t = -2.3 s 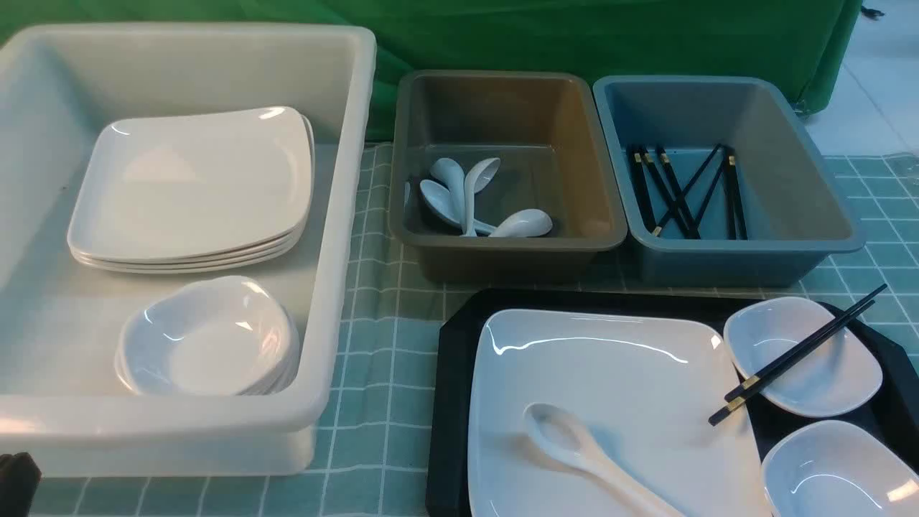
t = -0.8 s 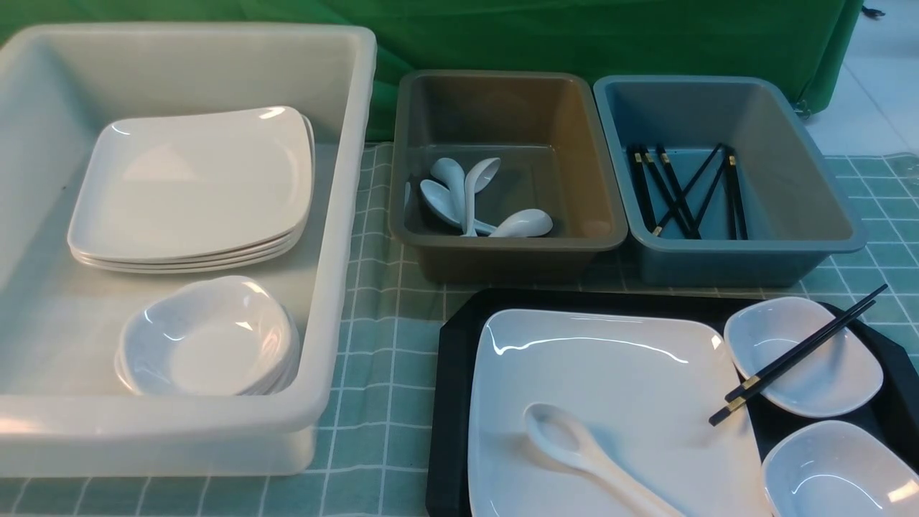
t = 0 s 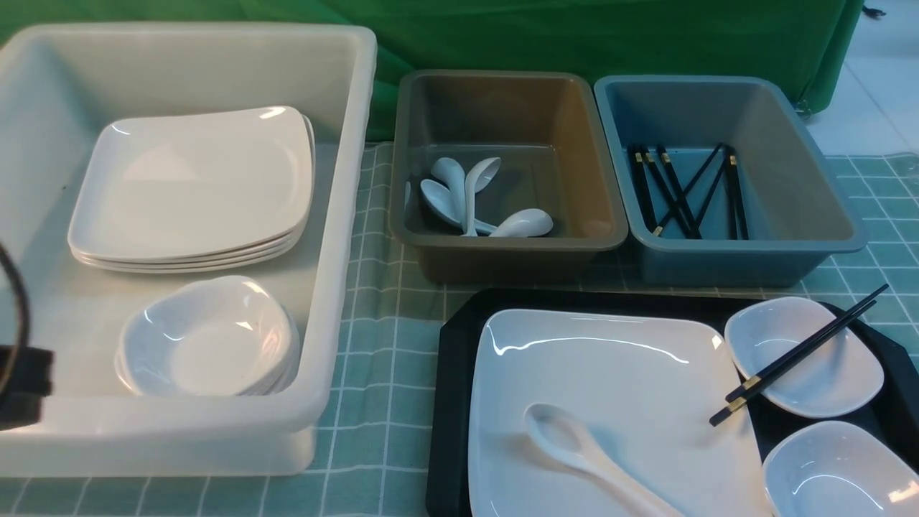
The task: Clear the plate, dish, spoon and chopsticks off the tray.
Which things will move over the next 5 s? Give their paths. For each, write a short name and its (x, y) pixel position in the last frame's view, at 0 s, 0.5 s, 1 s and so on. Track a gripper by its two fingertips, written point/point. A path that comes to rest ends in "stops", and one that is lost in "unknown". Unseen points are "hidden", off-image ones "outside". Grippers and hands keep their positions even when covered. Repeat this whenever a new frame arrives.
pair of black chopsticks: (797, 355) (797, 355) (797, 355) (797, 355) (795, 371) (806, 380) (878, 390) (908, 258) (780, 134) (721, 172) (717, 195)
robot's left gripper: (44, 398)/(47, 398) (266, 425)/(266, 425) (292, 403)/(292, 403) (286, 394)/(286, 394) (281, 406)/(282, 407) (280, 409)/(281, 409) (279, 411)/(280, 411) (283, 403)/(284, 403) (282, 404)/(283, 404) (281, 409)/(282, 409) (338, 363)/(339, 363)
robot's right gripper: outside (855, 331)/(859, 331) (777, 332)/(836, 348) (763, 338)/(818, 362) (777, 349)/(798, 358) (784, 356)/(798, 362) (855, 357)/(871, 364) outside (767, 60)/(779, 66) (698, 143)/(757, 154) (905, 193)/(909, 192)

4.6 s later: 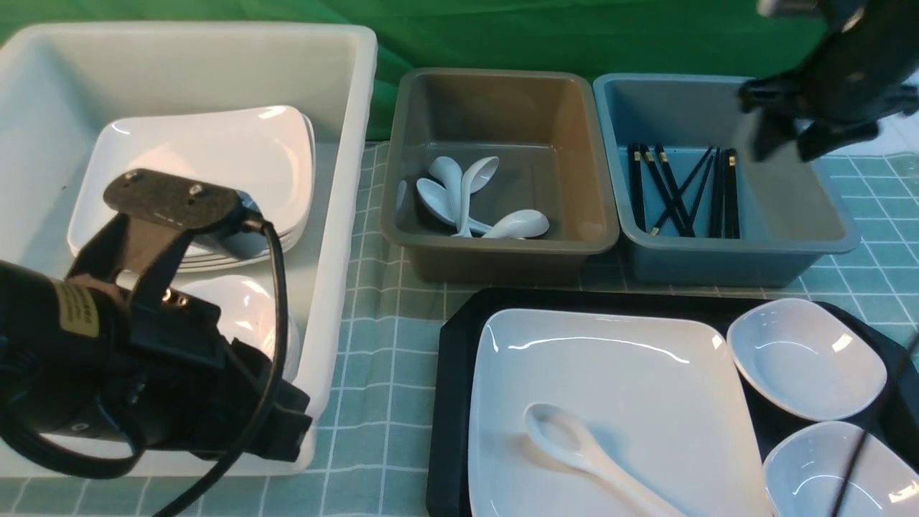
white soup spoon: (599, 461) (599, 461) (599, 461) (599, 461) (599, 461) (615, 312) (551, 158) (489, 152) (480, 190) stops
robot's left gripper: (284, 403)/(285, 403) (422, 347)/(423, 348) (632, 464)/(634, 468) (679, 445)/outside (657, 471)/(658, 514) (680, 359)/(681, 363) (590, 10)/(593, 13) (513, 44)/(555, 66) (416, 103)/(417, 104) (269, 294)/(269, 294) (173, 342)/(174, 342)
robot's right gripper: (751, 151)/(796, 151) outside outside outside outside outside outside outside outside outside outside

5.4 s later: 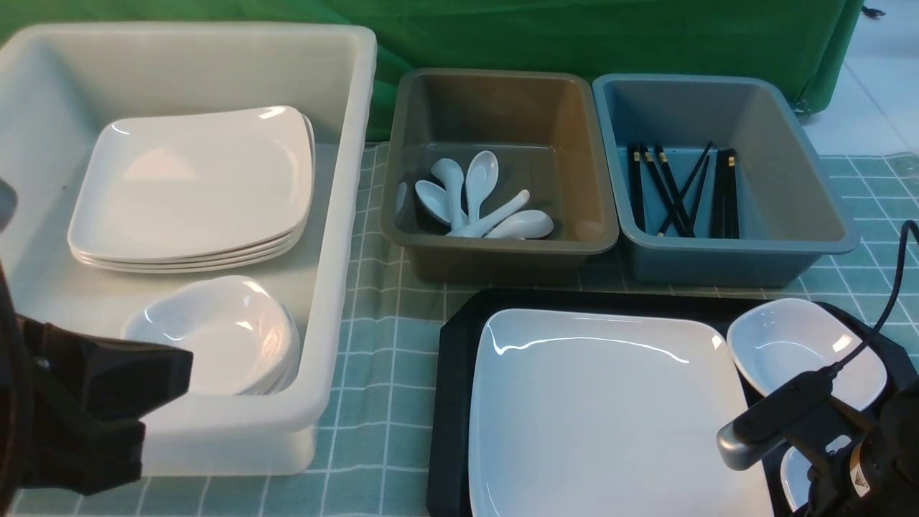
small white dish: (857, 484) (875, 441) (694, 167) (273, 157) (244, 230) (215, 303) (204, 332) stops
small white dish: (807, 359) (807, 359) (807, 359) (807, 359) (807, 359) (807, 359) (807, 359) (807, 359) (788, 311) (756, 231) (563, 163)
robot's left gripper: (166, 360)/(167, 360) (134, 349)/(135, 349) outside outside outside outside outside (53, 375)/(55, 375) (62, 381)/(64, 381) (64, 362)/(65, 362) (51, 244)/(53, 244)
robot's right gripper: outside (849, 466)/(856, 462) (671, 175)/(678, 172) (228, 184)/(234, 178) (159, 320)/(165, 312) (185, 348)/(236, 280) (718, 231)/(737, 218) (782, 420)/(835, 381) (788, 430)/(809, 409) (822, 342)/(829, 338) (528, 119)/(535, 114)

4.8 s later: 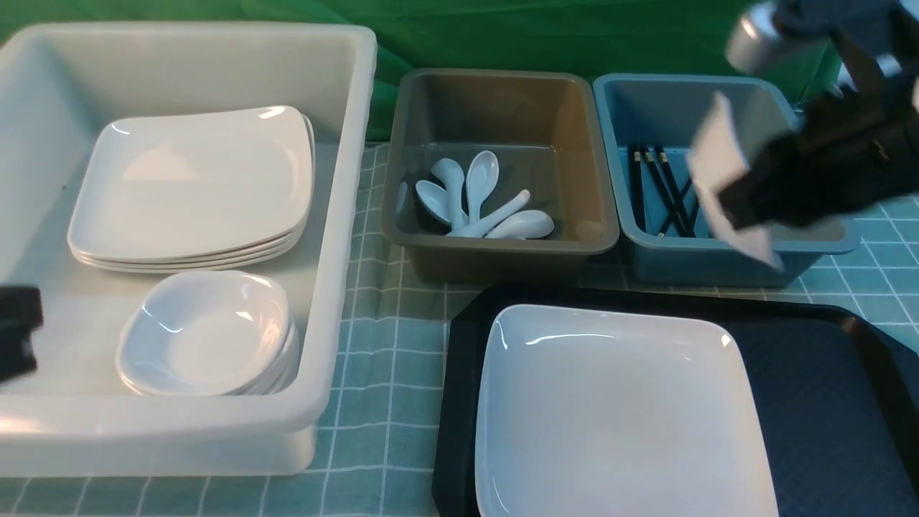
small white dish: (737, 182) (302, 135) (224, 251) (190, 323) (198, 330) stops
robot's left gripper: (12, 301)/(14, 301) outside outside outside outside (276, 318)/(278, 318) (499, 360)/(505, 363) (499, 412)/(550, 432) (481, 352)/(482, 353) (398, 404)/(399, 404) (399, 387)/(400, 387)
robot's right gripper: (723, 202)/(730, 198) (286, 165)/(293, 159) (187, 310)/(193, 303) (177, 348)/(219, 296) (276, 215)/(306, 180) outside outside outside (807, 461)/(813, 460) (724, 450)/(779, 443) (737, 445)/(754, 444)

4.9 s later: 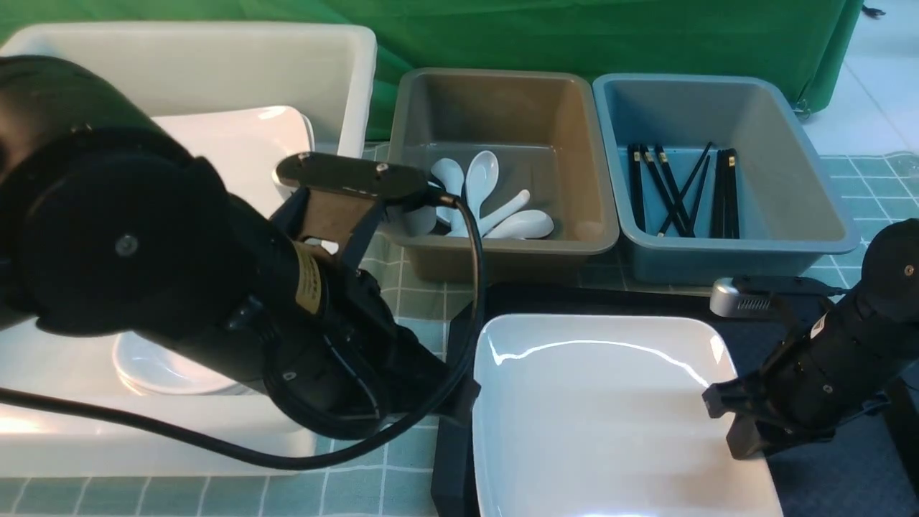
large white square plate: (622, 425) (702, 421) (719, 419) (734, 416) (742, 416) (757, 415) (746, 410) (720, 409) (709, 404) (701, 392) (697, 369)
robot's left gripper: (397, 389)/(398, 389) (418, 384)/(419, 385) (527, 451)/(528, 451) (570, 483)/(628, 486) (594, 487)/(650, 482) (622, 479)/(633, 478) (612, 439)/(616, 439) (591, 405)/(594, 405) (587, 398)/(590, 398) (582, 374)/(585, 374) (584, 355)/(588, 354)
robot's right gripper: (736, 447)/(754, 446) (827, 429)/(840, 431) (850, 446)/outside outside outside (910, 354)/outside (909, 340)/outside (909, 337)/outside stops

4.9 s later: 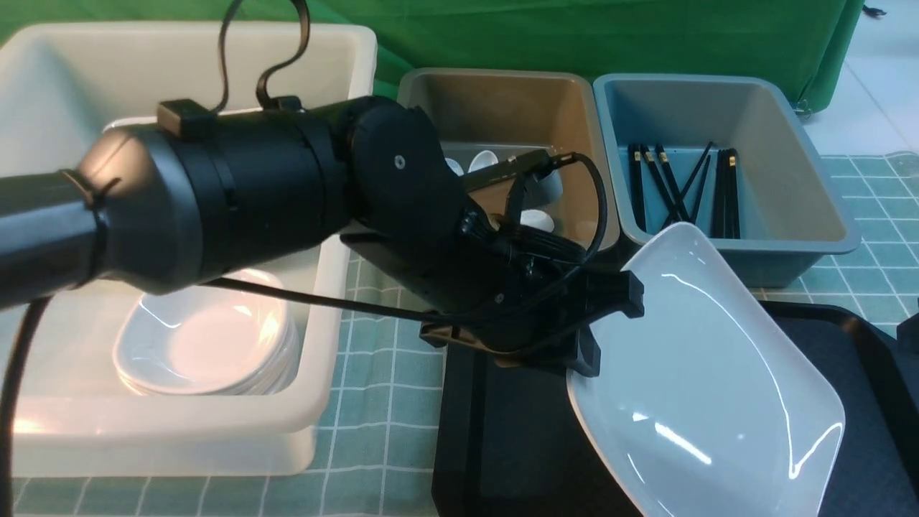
large white square plate: (704, 379) (671, 329) (488, 249) (306, 170) (124, 90) (163, 129) (188, 163) (189, 180) stops
robot's left gripper: (584, 359)/(588, 359) (543, 292)/(547, 291) (336, 141)/(339, 140) (18, 64)/(20, 61) outside/(1, 117) (68, 174)/(70, 172) (51, 199)/(72, 183) (15, 97)/(34, 88) outside (109, 260)/(109, 260) (96, 389)/(97, 389)
robot's right gripper: (909, 333)/outside (909, 333)/outside (912, 330)/outside (912, 330)/outside (912, 330)/outside (911, 329)/outside (911, 333)/outside (878, 374)/(908, 371) outside outside outside

